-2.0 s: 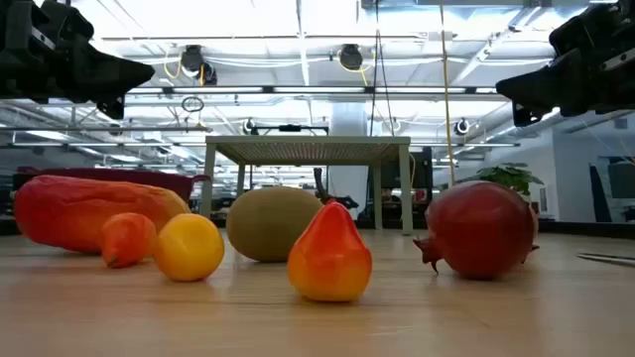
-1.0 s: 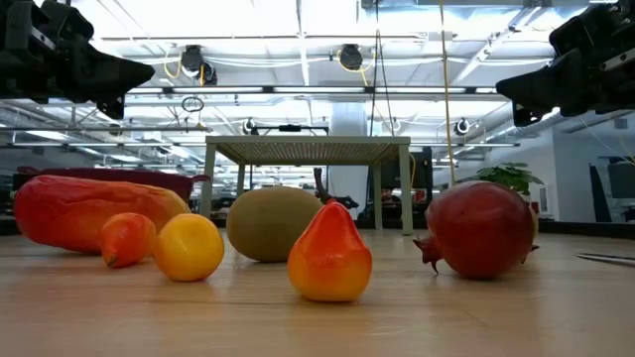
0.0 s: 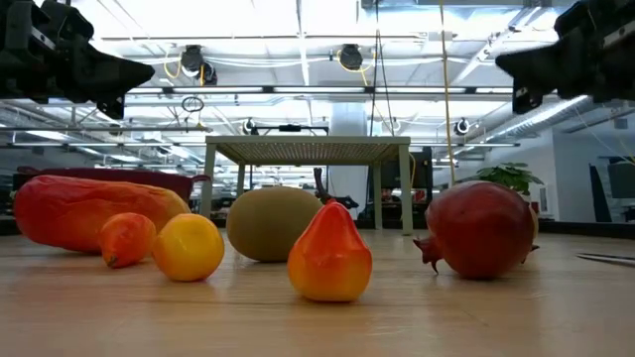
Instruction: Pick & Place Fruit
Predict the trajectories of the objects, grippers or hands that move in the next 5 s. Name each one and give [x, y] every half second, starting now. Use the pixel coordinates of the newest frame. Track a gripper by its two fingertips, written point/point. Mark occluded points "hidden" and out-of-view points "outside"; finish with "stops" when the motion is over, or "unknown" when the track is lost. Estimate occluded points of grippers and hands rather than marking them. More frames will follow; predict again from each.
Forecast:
robot's left gripper: [153, 71]/[152, 70] [149, 23]/[148, 22] [178, 44]/[178, 42] [181, 74]/[182, 72] [163, 100]/[165, 99] [136, 115]/[138, 114] [111, 126]/[131, 117] [105, 134]/[137, 124] [110, 158]/[129, 161] [95, 193]/[115, 196] [88, 208]/[100, 211]
robot's right gripper: [501, 98]/[501, 98] [498, 71]/[498, 71] stops

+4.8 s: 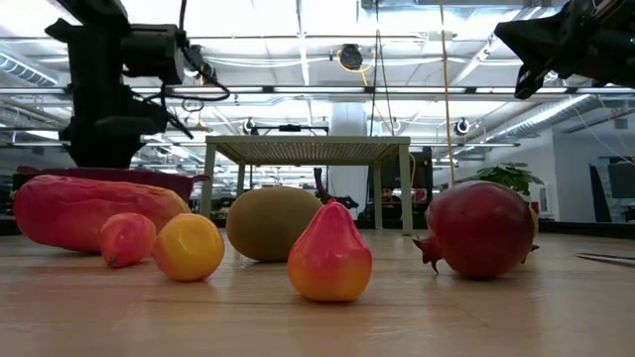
dark red bowl with handles: [109, 200] [108, 201] [118, 201] [126, 175] [156, 93] [217, 28] [262, 36] [283, 74] [277, 108] [278, 115] [278, 117]
robot's left gripper: [97, 196]/[112, 200] [96, 209]/[105, 211] [103, 209]/[104, 209] [114, 182]/[114, 182] [146, 122]/[146, 122] [205, 52]/[205, 52] [248, 50]/[248, 50] [261, 90]/[261, 90] [253, 118]/[253, 118] [252, 122]/[252, 122] [251, 125]/[251, 125]

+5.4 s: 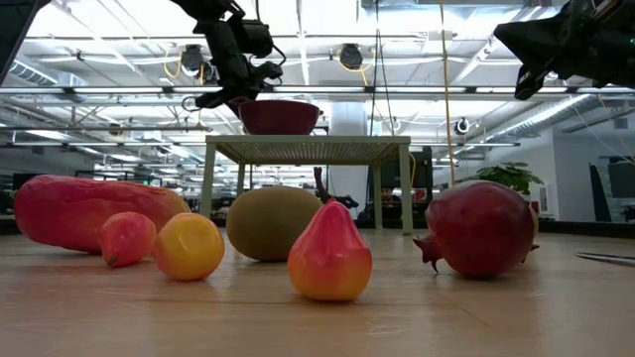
robot's left gripper: [252, 128]/[252, 128] [249, 129]/[252, 128] [241, 123]/[252, 117] [215, 65]/[224, 58] [192, 15]/[192, 15] [203, 27]/[205, 24] [173, 63]/[190, 48] [150, 85]/[153, 65] [111, 106]/[112, 94] [117, 142]/[113, 134] [105, 176]/[97, 170]

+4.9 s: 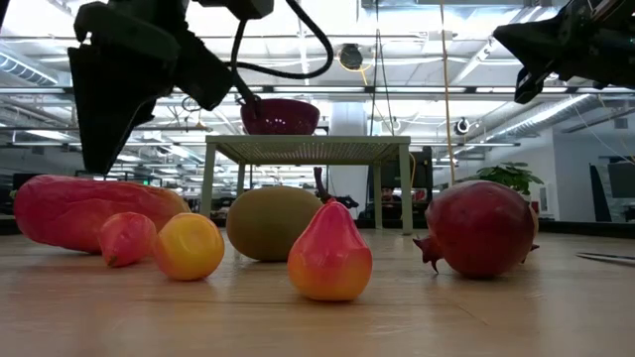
long red-orange mango: [100, 214] [100, 214] [100, 214] [95, 209] [92, 147] [134, 63] [160, 40] hidden hidden hidden [284, 29]
robot's left gripper: [94, 171]/[85, 170] [99, 199]/[90, 202] [98, 222]/[85, 231] [89, 228]/[82, 234] [89, 146]/[85, 149] [120, 78]/[135, 74] [182, 48]/[199, 39] [262, 10]/outside outside outside [282, 43]/[297, 29]

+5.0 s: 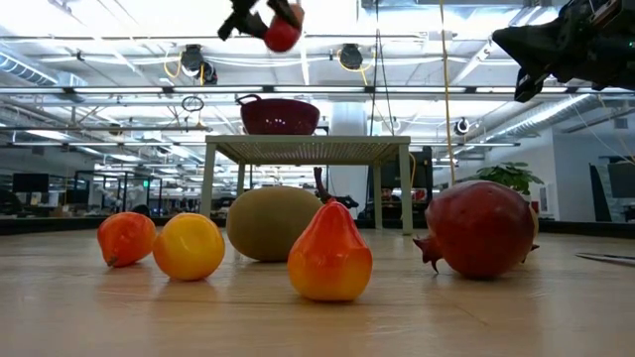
long red-orange mango: [284, 29] [283, 56] [283, 83] [283, 105] [285, 106] [285, 106] [286, 106] [286, 106] hidden hidden hidden
robot's left gripper: [282, 43]/[297, 29] [276, 89]/[291, 83] [277, 110]/[293, 105] [274, 113]/[290, 109] [276, 114]/[291, 110] [274, 115]/[291, 111] [274, 115]/[291, 111] [273, 115]/[292, 111] [277, 92]/[298, 85] [291, 49]/[311, 33] [297, 18]/outside

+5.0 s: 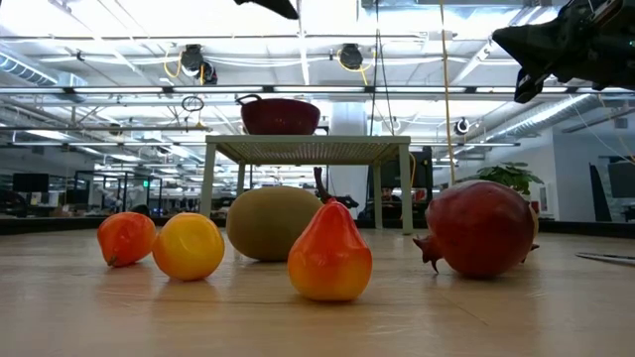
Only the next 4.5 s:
brown kiwi: [276, 224] [276, 224] [276, 224] [276, 224] [276, 224] [276, 224] [276, 224] [273, 223] [268, 223] [262, 223]
robot's left gripper: [297, 18]/outside [304, 27]/outside [283, 82]/[315, 46] [277, 126]/[318, 97] [276, 139]/[319, 111] [274, 144]/[320, 118] [262, 198]/[319, 184] [252, 227]/[308, 220] [258, 229]/[308, 228] [254, 254]/[303, 255]
robot's right gripper: [497, 73]/[497, 73] [510, 78]/[510, 78] [509, 95]/[509, 95] [509, 97]/[509, 97] [509, 97]/[509, 97] [509, 97]/[509, 97] [509, 97]/[509, 97] [509, 98]/[509, 98] [509, 98]/[509, 98] [508, 105]/[508, 105]

